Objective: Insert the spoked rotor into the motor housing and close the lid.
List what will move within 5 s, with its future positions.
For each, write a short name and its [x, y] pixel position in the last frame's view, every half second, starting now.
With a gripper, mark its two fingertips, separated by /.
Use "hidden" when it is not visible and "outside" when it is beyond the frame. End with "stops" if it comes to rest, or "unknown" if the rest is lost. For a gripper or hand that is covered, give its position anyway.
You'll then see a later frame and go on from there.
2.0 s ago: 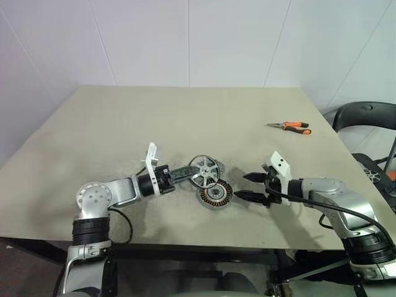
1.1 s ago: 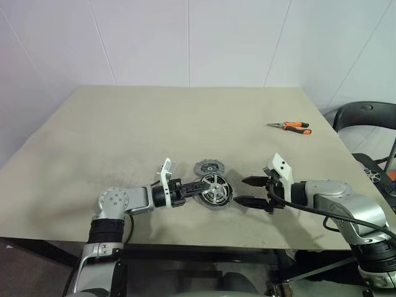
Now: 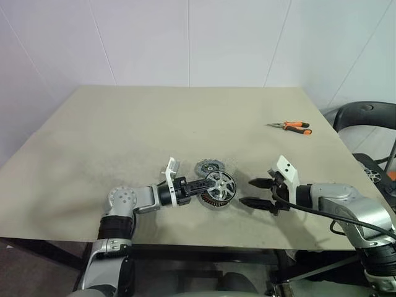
spoked metal rotor: [220, 186] [222, 189] [220, 189] [215, 190] [210, 194] [210, 194] [205, 194] stops
round motor housing with copper coils: [215, 194] [215, 194] [215, 194] [214, 193] [209, 196] [209, 196] [205, 196] stops
left gripper: [215, 183]/[213, 186] [217, 186]/[215, 189] [215, 186]/[213, 189] [207, 179]/[203, 184] [173, 164]/[169, 168] [161, 157]/[157, 161] [165, 181]/[159, 173] [166, 194]/[162, 184] [167, 200]/[164, 189] [169, 200]/[165, 190] [171, 197]/[167, 187]
right gripper: [238, 199]/[248, 182] [240, 199]/[250, 182] [241, 198]/[251, 181] [241, 197]/[251, 181] [236, 199]/[247, 183] [225, 178]/[231, 165] [209, 180]/[214, 170] [202, 186]/[206, 178] [200, 192]/[203, 186] [204, 192]/[204, 187] [214, 190]/[209, 181]

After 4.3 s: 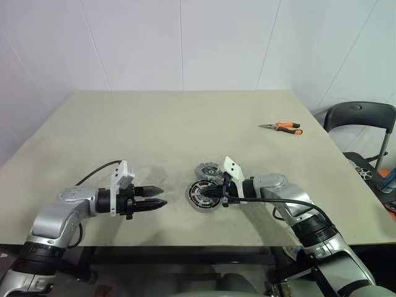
spoked metal rotor: [205, 194] [205, 194] [204, 194] [205, 194] [204, 194] [203, 194] [202, 194] [200, 190] [204, 186] [208, 182] [204, 180]
round motor housing with copper coils: [205, 196] [205, 196] [205, 196] [205, 196] [204, 196] [202, 196] [202, 196] [200, 192] [203, 188] [208, 185] [203, 183]
gray round motor lid: [210, 171] [210, 171] [209, 171] [210, 171] [209, 171] [208, 171] [208, 171] [210, 170] [222, 175] [236, 182] [233, 180]
left gripper: [168, 202]/[165, 191] [170, 199]/[166, 188] [173, 196]/[168, 185] [174, 194]/[170, 184] [174, 197]/[168, 188] [173, 198]/[167, 189] [173, 197]/[166, 189] [175, 196]/[168, 188] stops
right gripper: [200, 193]/[202, 190] [210, 191]/[207, 184] [220, 189]/[213, 178] [235, 194]/[221, 178] [231, 198]/[218, 185] [228, 200]/[215, 191] [222, 196]/[212, 189] [218, 188]/[212, 185] [223, 187]/[217, 183] [230, 187]/[223, 181] [225, 186]/[218, 181]

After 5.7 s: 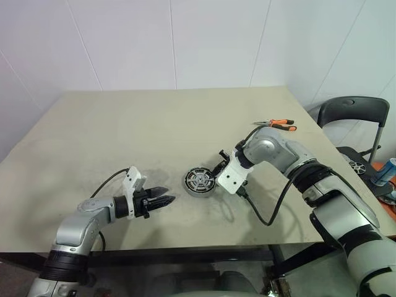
gray round motor lid: [230, 178] [233, 178] [233, 178] [233, 178] [234, 178] [231, 178] [226, 177] [226, 173] [226, 169] [226, 166] [226, 164]
left gripper: [176, 197]/[170, 189] [177, 191]/[171, 184] [179, 189]/[173, 181] [179, 194]/[173, 186] stops
right gripper: [217, 183]/[210, 176] [226, 150]/[229, 142] [239, 193]/[241, 194] [236, 192]/[238, 194] [233, 186]/[235, 189] [243, 188]/[244, 192] [233, 181]/[235, 186] [227, 177]/[229, 181] [221, 175]/[223, 178] [224, 174]/[226, 177] [226, 173]/[228, 175]

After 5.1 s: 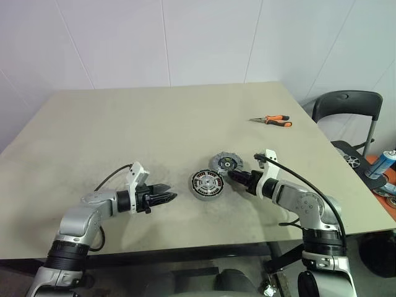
spoked metal rotor: [207, 183] [212, 184] [214, 185] [221, 187] [218, 187] [217, 187] [216, 186] [215, 186] [210, 185] [207, 184] [205, 184]
round motor housing with copper coils: [207, 185] [211, 186] [213, 187] [220, 189] [217, 189] [216, 189] [214, 189] [213, 188] [209, 187] [206, 186] [205, 186]
gray round motor lid: [226, 163] [225, 157] [218, 179] [228, 187] [225, 187] [224, 187] [222, 186] [220, 186] [215, 184] [210, 182] [207, 182]
right gripper: [227, 173]/[229, 175] [226, 171]/[229, 172] [231, 184]/[234, 180] [251, 196]/[252, 192] [237, 188]/[245, 175] [225, 191]/[237, 175] [217, 193]/[227, 176] [213, 190]/[223, 174] [207, 187]/[218, 173] [202, 185]/[213, 171] [200, 185]/[210, 171]

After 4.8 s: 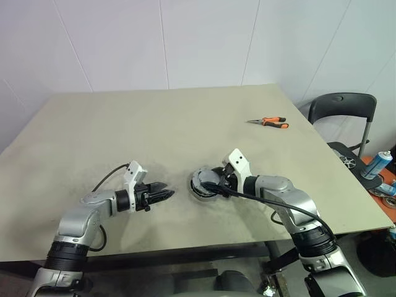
left gripper: [175, 192]/[168, 184] [174, 192]/[167, 186] [174, 192]/[167, 186] [174, 193]/[167, 186] [174, 193]/[166, 186] [173, 192]/[166, 186] [186, 186]/[181, 181] [198, 180]/[196, 177] [203, 181]/[201, 178] [201, 178]/[199, 175] [200, 178]/[198, 175]
right gripper: [200, 184]/[211, 170] [199, 187]/[209, 172] [199, 185]/[208, 170] [196, 186]/[206, 170] [194, 186]/[203, 170] [193, 186]/[203, 170] [194, 186]/[204, 170] [196, 186]/[205, 170] [198, 186]/[207, 171] stops

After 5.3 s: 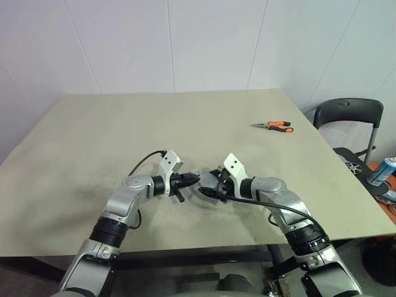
round motor housing with copper coils: [209, 186] [210, 186] [210, 186] [209, 186] [209, 186] [208, 186] [207, 185] [208, 183] [205, 181] [203, 181] [202, 180]
gray round motor lid: [209, 183] [210, 183] [210, 183] [210, 183] [210, 183] [209, 183] [208, 182] [208, 180] [206, 179] [203, 178] [202, 178]
left gripper: [200, 179]/[198, 176] [202, 179]/[201, 175] [203, 178]/[202, 175] [203, 178]/[201, 174] [202, 178]/[201, 174] [201, 178]/[199, 174] [199, 177]/[197, 174] [199, 177]/[197, 174] [194, 177]/[192, 174] [180, 166]/[177, 164] [171, 157]/[168, 155]
right gripper: [198, 189]/[210, 172] [200, 184]/[213, 170] [212, 173]/[225, 165] [219, 176]/[226, 175] [218, 188]/[222, 189] [210, 189]/[214, 190] [202, 183]/[205, 185] [204, 176]/[208, 177] [207, 172]/[210, 174] stops

